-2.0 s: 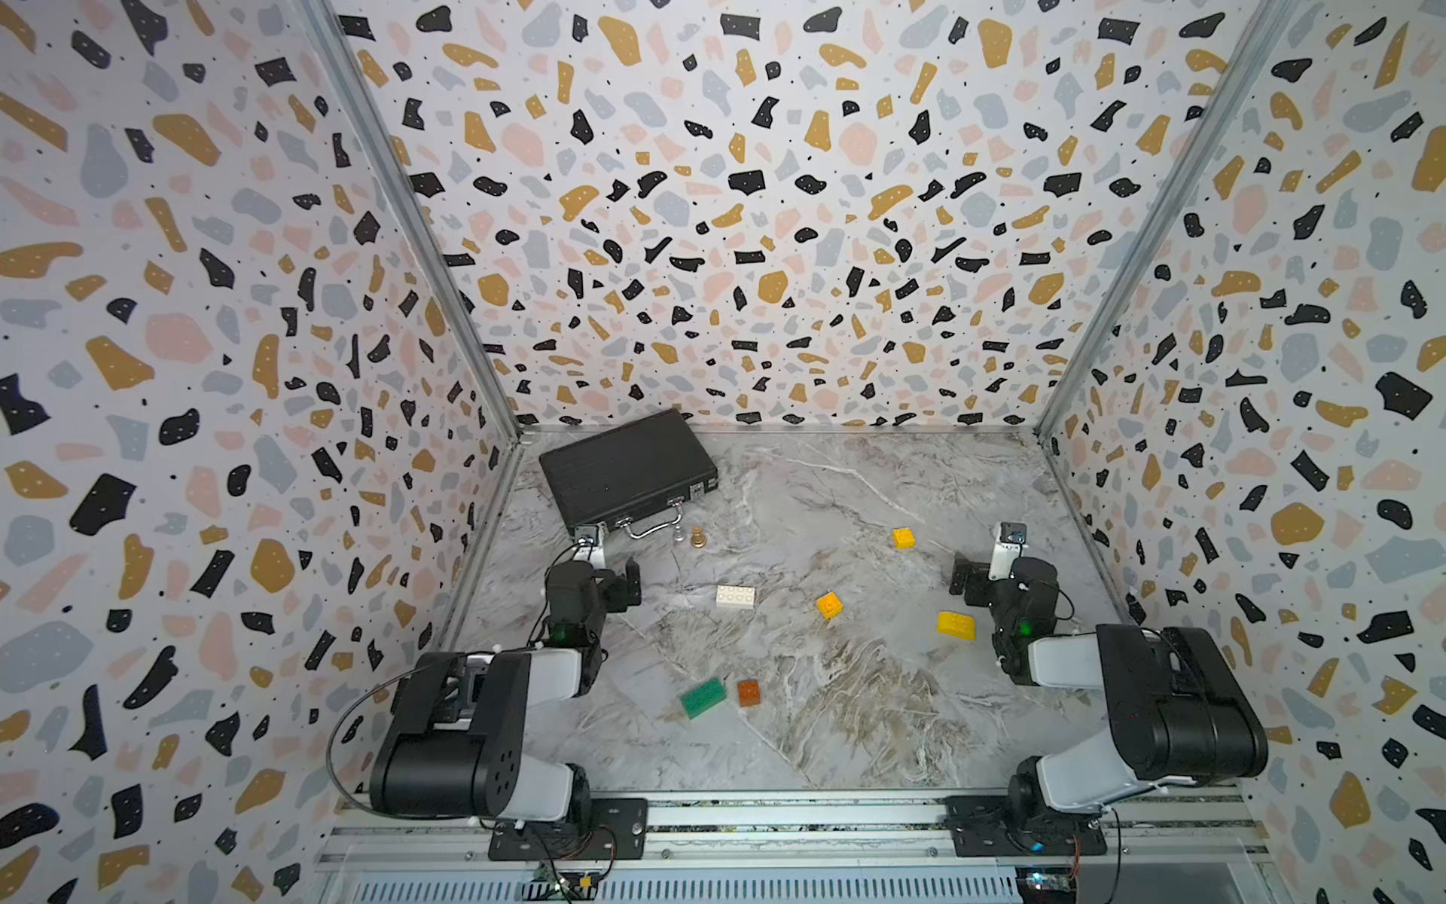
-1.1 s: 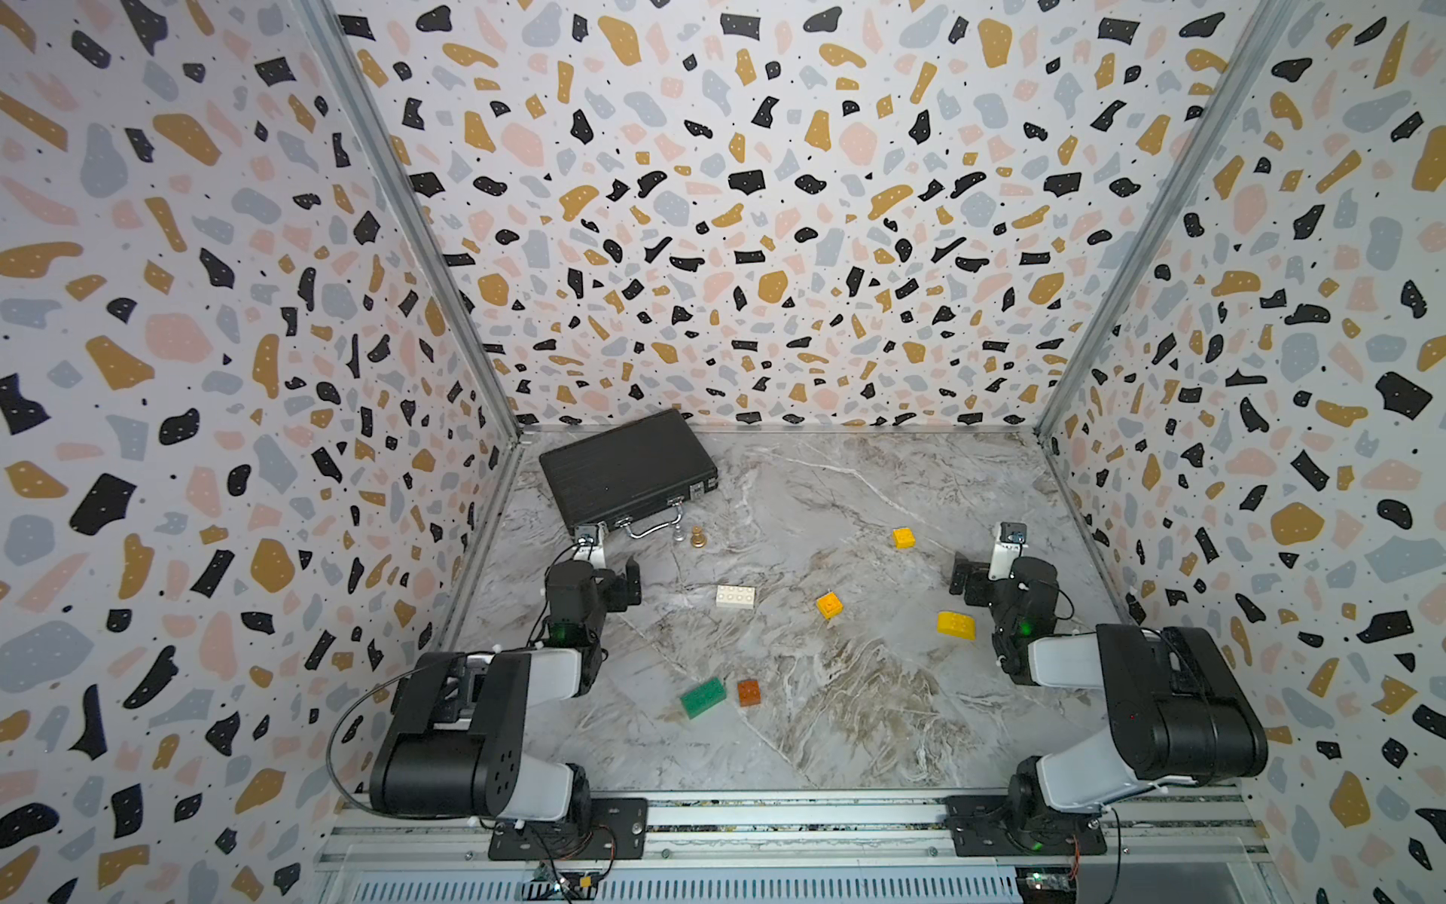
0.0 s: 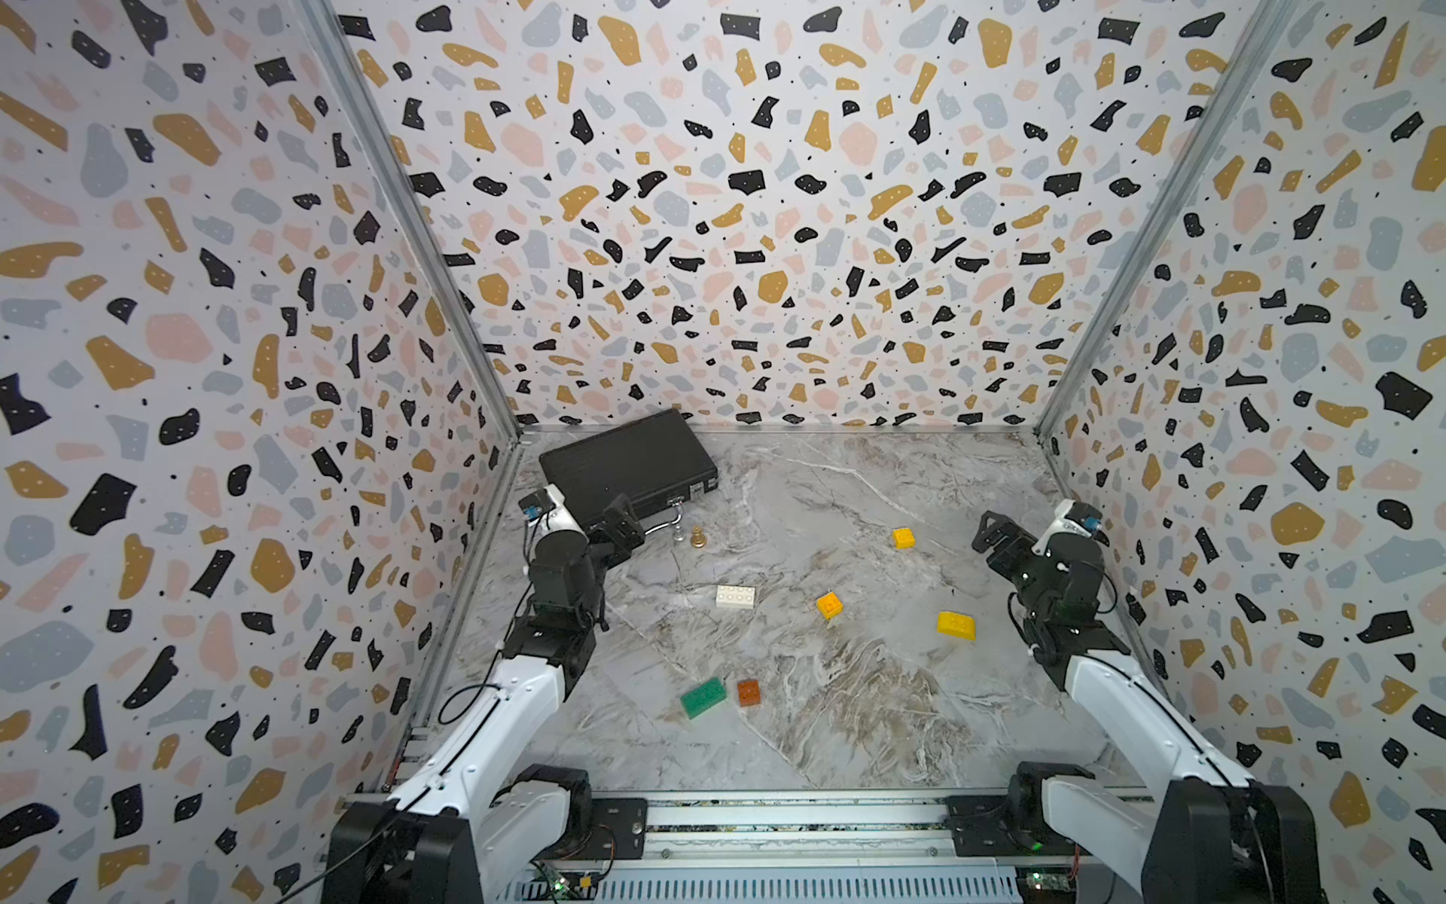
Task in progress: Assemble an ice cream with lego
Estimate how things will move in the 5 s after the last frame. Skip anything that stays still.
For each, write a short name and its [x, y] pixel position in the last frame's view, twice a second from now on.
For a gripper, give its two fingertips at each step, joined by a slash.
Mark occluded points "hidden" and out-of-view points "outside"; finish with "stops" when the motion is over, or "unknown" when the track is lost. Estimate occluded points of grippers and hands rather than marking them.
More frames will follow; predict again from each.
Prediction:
white rectangular brick: [734, 597] [734, 597] [734, 597] [734, 597] hidden hidden hidden hidden hidden [784, 619] [784, 619]
robot's left gripper: [578, 526]/[626, 499] [663, 574]/[720, 570] [627, 593]/[687, 585] [609, 596]/[670, 580] [606, 596]/[667, 579] [606, 595]/[667, 578] [625, 593]/[684, 582] [639, 593]/[697, 585] [672, 615]/[727, 612] [687, 630]/[738, 626] [690, 630]/[741, 625]
robot's right gripper: [986, 515]/[1030, 546] [827, 551]/[863, 553] [785, 603]/[820, 592] [740, 603]/[768, 576] [726, 614]/[747, 583] [748, 604]/[759, 593] [786, 624]/[803, 621] [755, 612]/[796, 610] [849, 552]/[886, 558] [800, 596]/[831, 594] [802, 616]/[834, 606]

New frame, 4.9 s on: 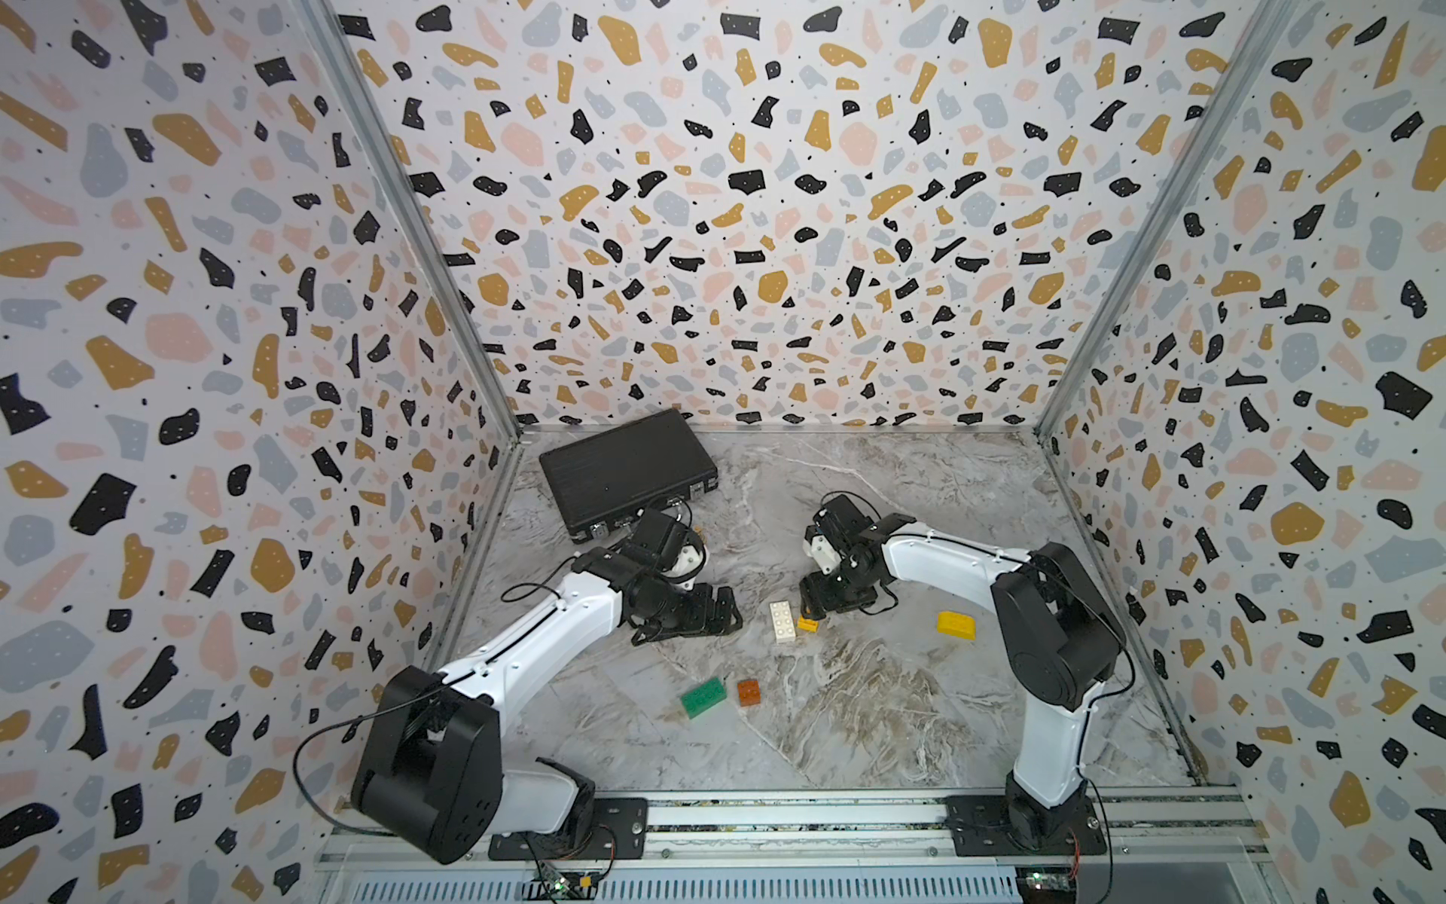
small yellow square brick: [809, 621] hidden hidden [811, 599] [811, 601] hidden [802, 597] [799, 560] [798, 536] stops
robot's left gripper: [690, 630]/[741, 625] [692, 630]/[742, 625] [694, 631]/[744, 625] [697, 627]/[746, 621] [697, 625]/[746, 619] [697, 625]/[745, 619] [698, 626]/[744, 619] [724, 607]/[762, 590] [764, 554]/[783, 528] [788, 547]/[798, 521] [807, 538]/[810, 525]
robot's right gripper: [802, 615]/[834, 607] [798, 627]/[831, 613] [802, 630]/[835, 614] [812, 602]/[846, 597] [796, 602]/[830, 592] [802, 613]/[834, 598] [808, 609]/[824, 600] [808, 568]/[817, 570] [795, 547]/[794, 558] stops

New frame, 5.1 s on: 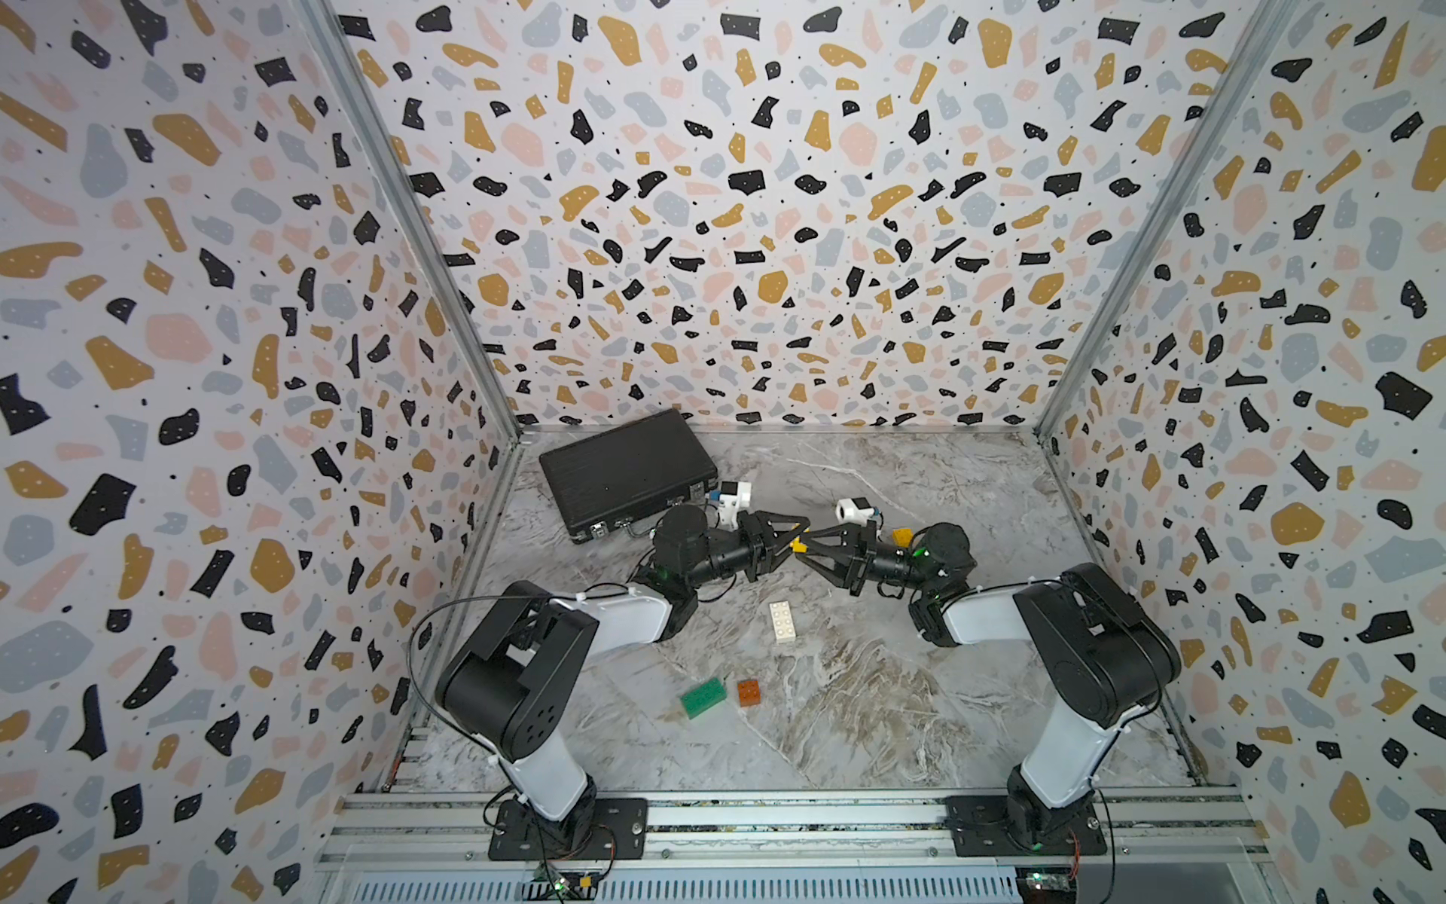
small yellow square brick: [798, 542] [784, 549] [755, 594] hidden hidden hidden hidden hidden hidden hidden [752, 624]
robot's left gripper: [807, 536]/[809, 525] [790, 544]/[796, 533] [743, 623]/[759, 619] [740, 686]/[759, 685] [738, 676]/[756, 675] [741, 683]/[759, 680] [743, 681]/[761, 677] [743, 681]/[761, 677] [733, 663]/[752, 660] [741, 621]/[758, 620] [726, 612]/[769, 611]
robot's right gripper: [800, 538]/[797, 550] [806, 544]/[800, 572] [832, 552]/[862, 571] [862, 605]/[903, 610] [854, 606]/[894, 609] stops

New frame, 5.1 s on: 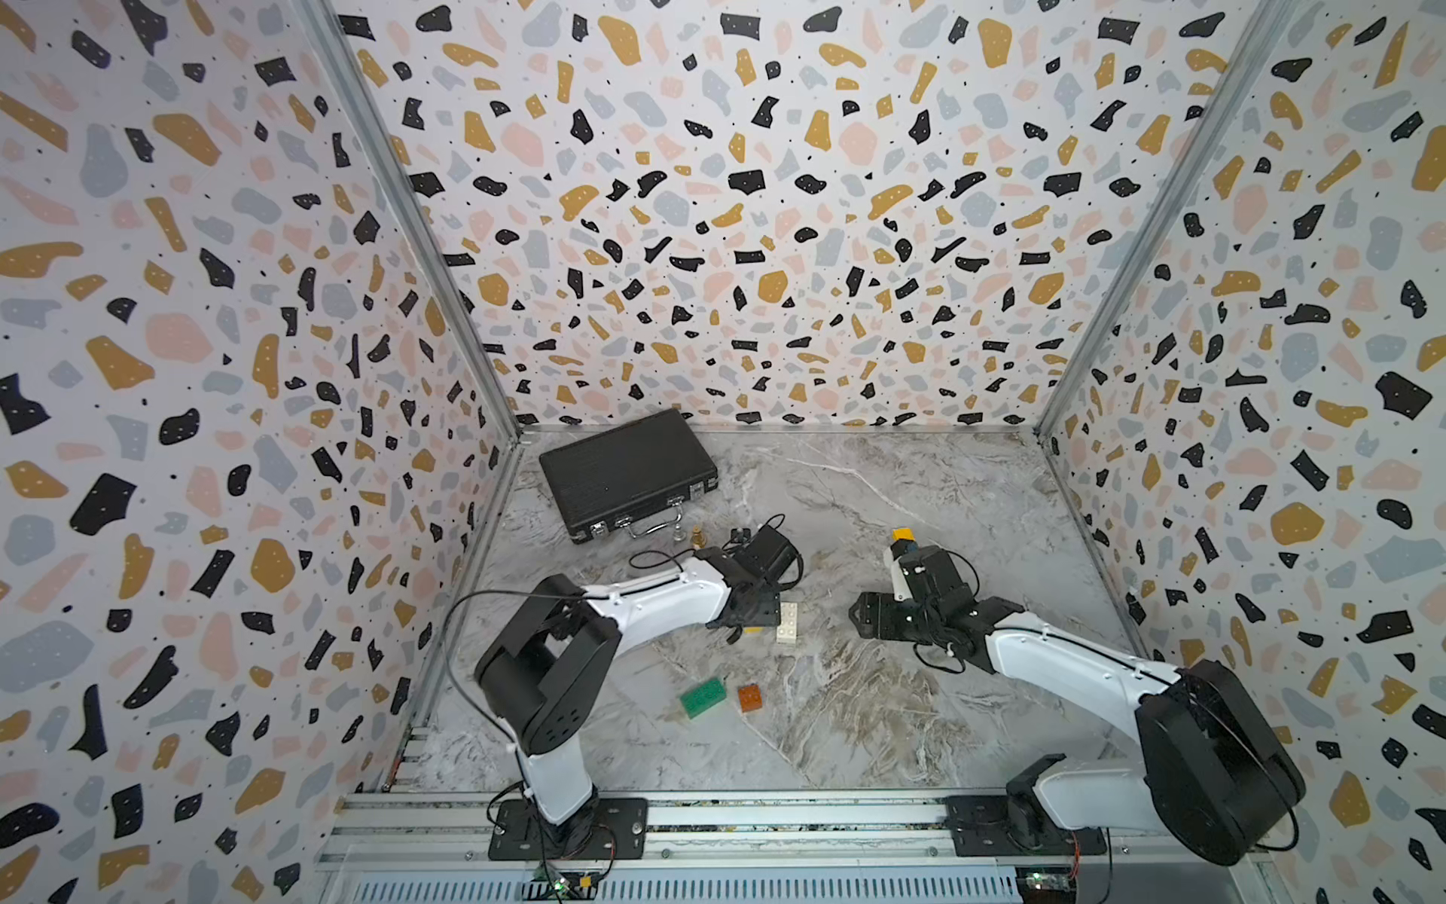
dark orange square brick: [748, 696] [748, 696] [748, 696] hidden hidden hidden [752, 617] stops
robot's left gripper: [726, 611]/[767, 609] [723, 680]/[763, 671] [732, 694]/[766, 686] [742, 694]/[758, 690] [747, 673]/[764, 671] [747, 614]/[763, 612] [743, 612]/[759, 610] [745, 607]/[760, 604] [745, 608]/[761, 606] [734, 612]/[767, 607] [712, 568]/[773, 569]
robot's right gripper: [850, 614]/[890, 616] [850, 614]/[890, 616] [851, 614]/[890, 616] [851, 614]/[889, 617] [852, 614]/[889, 617] [852, 614]/[889, 616] [852, 614]/[889, 616] [852, 614]/[889, 616] [852, 614]/[889, 616] [849, 613]/[891, 616] [874, 572]/[923, 582]

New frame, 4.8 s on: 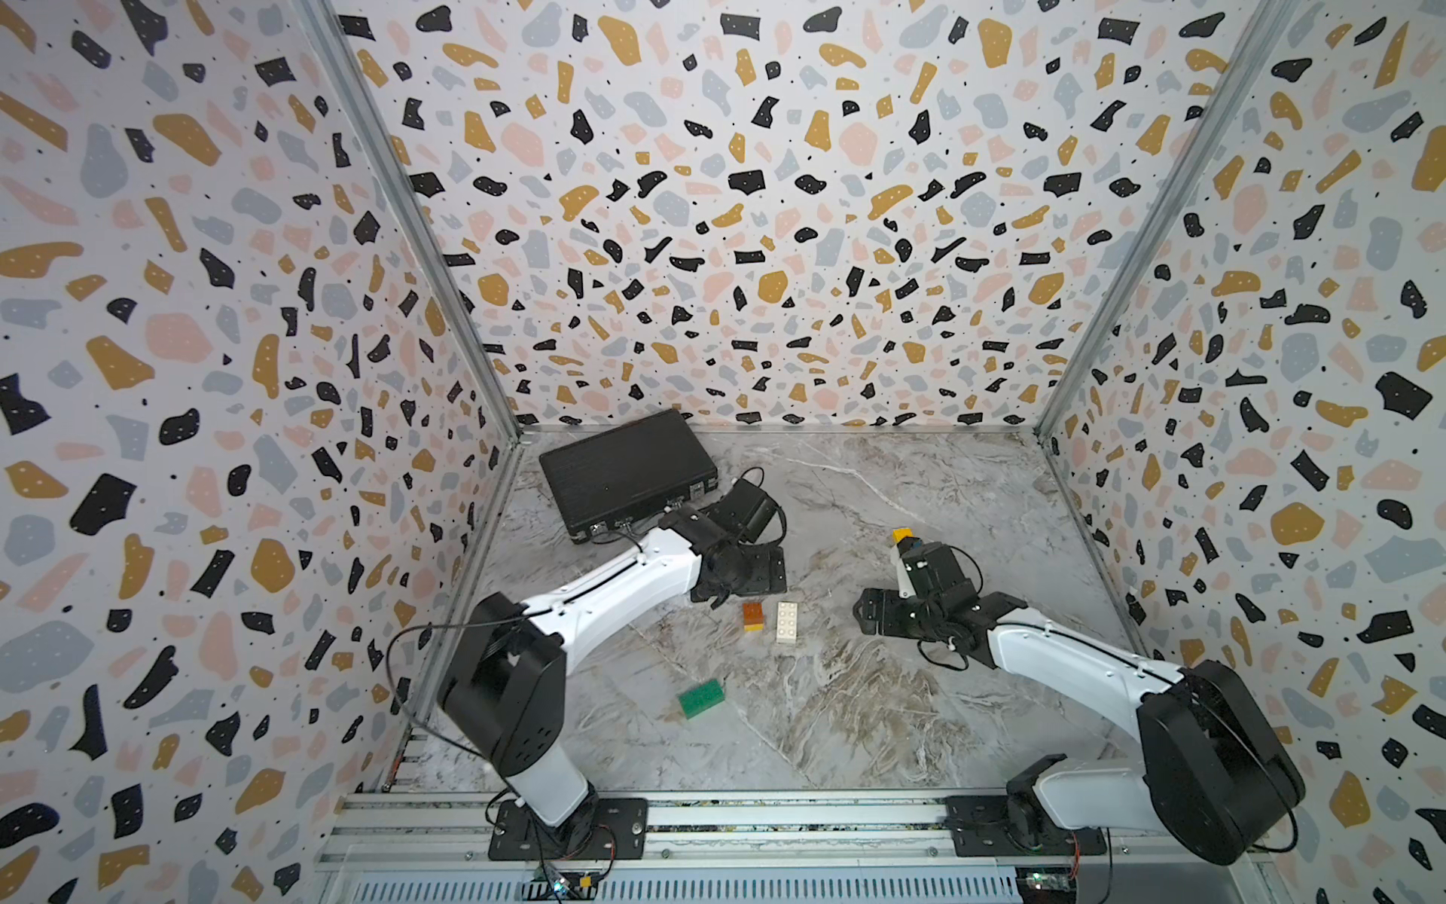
small yellow square brick: [901, 538] [901, 538] [901, 538] [900, 540] hidden [827, 644] [827, 643] [827, 642] hidden [827, 644] [827, 646]
robot's left gripper: [719, 587]/[777, 581] [694, 610]/[752, 626] [696, 604]/[754, 621] [696, 605]/[754, 622] [691, 600]/[750, 618] [672, 588]/[732, 605] [673, 590]/[733, 606] [693, 606]/[749, 623] [784, 640]/[832, 651] [815, 631]/[853, 641] [818, 638]/[844, 647]
robot's right gripper: [857, 608]/[902, 613] [871, 522]/[918, 529] [876, 534]/[919, 533] [886, 541]/[908, 541] [870, 597]/[887, 597] [827, 634]/[844, 640] [810, 628]/[858, 649] [884, 541]/[940, 547] [927, 588]/[962, 608] [913, 582]/[940, 600] [913, 583]/[940, 601]

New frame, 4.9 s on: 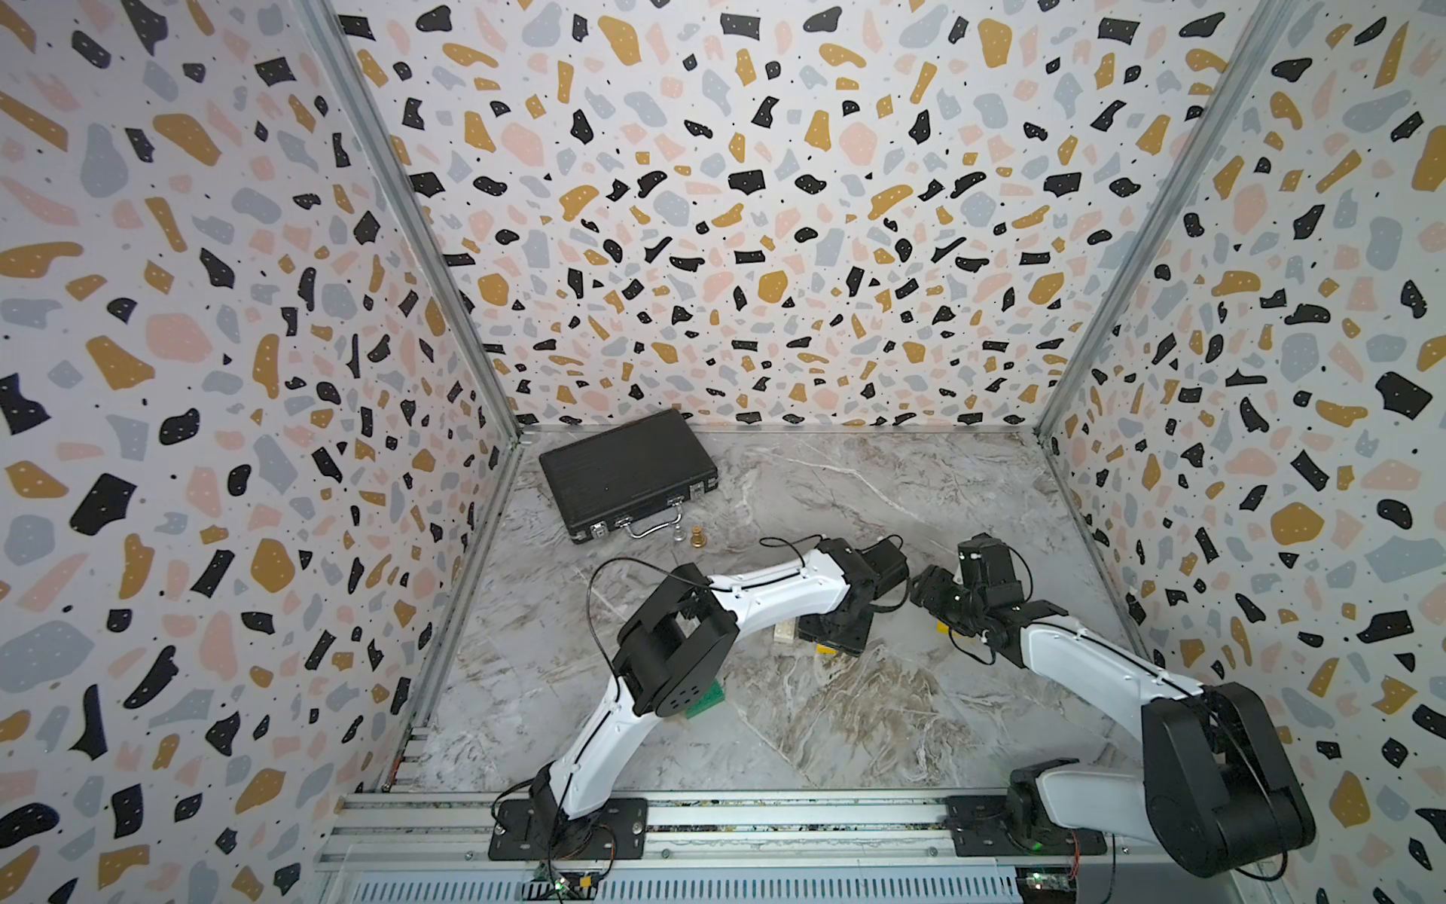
small yellow square brick: [827, 646] [827, 646] [802, 614] [775, 591] [750, 606] stops
robot's left gripper: [817, 637]/[846, 647] [821, 639]/[841, 646] [821, 635]/[836, 641] [762, 581]/[779, 584] [747, 598]/[763, 600] [748, 606]/[764, 607] [744, 604]/[761, 604] [746, 607]/[762, 605] [741, 620]/[766, 617] [719, 602]/[777, 602] [673, 626]/[733, 649]
robot's right gripper: [913, 583]/[940, 601] [912, 584]/[939, 602] [909, 583]/[934, 600] [893, 583]/[914, 598] [881, 576]/[902, 589] [878, 579]/[901, 591] [877, 578]/[900, 590] [877, 579]/[900, 591] [875, 577]/[899, 589] [874, 576]/[901, 590] [856, 584]/[885, 595]

